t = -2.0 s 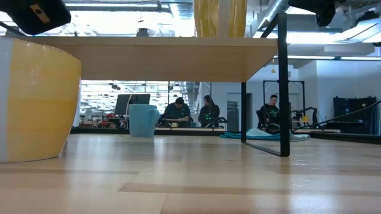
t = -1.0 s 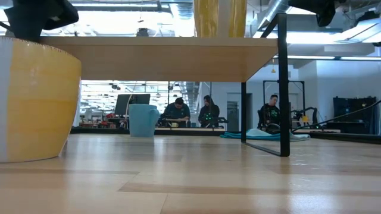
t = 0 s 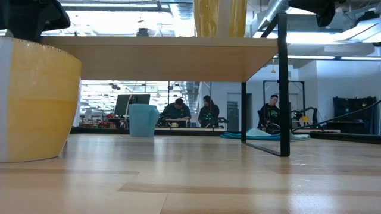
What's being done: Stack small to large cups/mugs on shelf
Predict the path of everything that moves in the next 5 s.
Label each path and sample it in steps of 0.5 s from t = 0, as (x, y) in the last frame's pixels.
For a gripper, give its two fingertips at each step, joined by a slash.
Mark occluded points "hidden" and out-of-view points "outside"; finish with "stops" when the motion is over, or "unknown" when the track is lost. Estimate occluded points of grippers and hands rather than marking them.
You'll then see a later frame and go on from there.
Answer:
yellow and white mug: (31, 99) (31, 99) (31, 99) (31, 98) (32, 96) (32, 96) (32, 96) (32, 96) (30, 95) (29, 95) (26, 93)
robot's left gripper: (51, 54)/(30, 36) (44, 67)/(27, 53) (54, 68)/(47, 58) (54, 76)/(47, 68) (63, 73)/(56, 66) (69, 73)/(62, 66) (71, 72)/(64, 65) (71, 72)/(63, 65) (70, 78)/(62, 70) (71, 79)/(62, 72) (70, 79)/(69, 77)

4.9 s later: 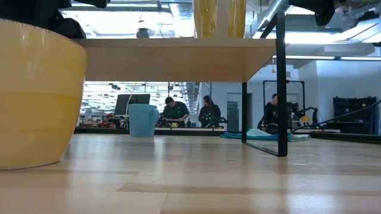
yellow and white mug: (28, 94) (18, 87) (10, 79) (12, 57) hidden hidden (134, 2) (150, 12) (154, 14) (157, 14) (153, 14)
robot's left gripper: (71, 79)/(67, 77) (67, 76)/(67, 76) (51, 68)/(51, 68) (59, 54)/(59, 54) (60, 1)/(60, 1) outside outside (149, 23)/(149, 23) (149, 26)/(149, 26) (152, 19)/(152, 19) (150, 22)/(150, 21)
robot's right gripper: outside/(290, 2) outside/(290, 2) outside/(290, 2) outside/(290, 3) outside/(290, 4) outside/(288, 10) outside/(288, 11) (293, 1)/(289, 18) stops

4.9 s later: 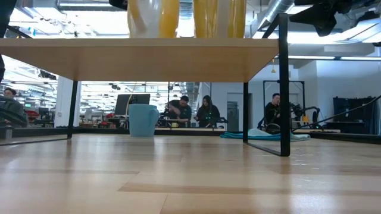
robot's left gripper: (150, 21)/(150, 21) (150, 21)/(150, 21) (154, 17)/(154, 17) (154, 16)/(154, 16) (154, 17)/(154, 17) (155, 20)/(155, 20) (153, 21)/(157, 18) (152, 22)/(157, 17) (150, 21)/(158, 14) (154, 12)/outside outside

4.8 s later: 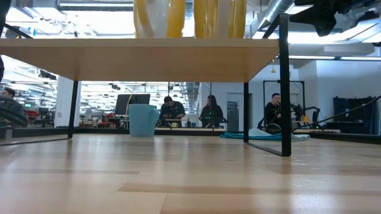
robot's left gripper: outside outside outside outside outside (119, 30)/(125, 25) (130, 59)/(136, 53) (134, 72)/(141, 66) (131, 69)/(139, 62) (135, 86)/(144, 80) (136, 89)/(144, 85)
robot's right gripper: (296, 2)/(290, 19) (294, 1)/(289, 18) (290, 7)/(287, 22) (283, 13)/(284, 26) (282, 16)/(283, 29) (280, 17)/(282, 30) (275, 25)/(278, 36) (275, 24)/(278, 36) (275, 25)/(278, 36) stops

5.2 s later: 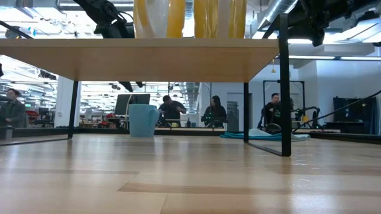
robot's left gripper: (135, 89)/(143, 85) (133, 102)/(143, 98) (134, 106)/(143, 104) (135, 108)/(143, 106) (134, 108)/(143, 106) (134, 108)/(142, 106) (136, 108)/(140, 106) (135, 108)/(140, 107) (137, 107)/(137, 107) stops

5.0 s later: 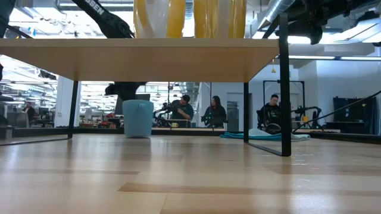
light blue mug: (138, 118) (139, 96) hidden (136, 32) (119, 21) (102, 12) (94, 15) (97, 15) (99, 16) stops
robot's left gripper: (135, 107)/(135, 107) (137, 86)/(137, 86) (128, 58)/(128, 58) (134, 33)/(134, 33) (122, 13)/(122, 13) (108, 8)/(108, 8) (101, 16)/(101, 16) (106, 23)/(106, 23) (108, 23)/(108, 23) (108, 23)/(108, 23) (113, 22)/(113, 20)

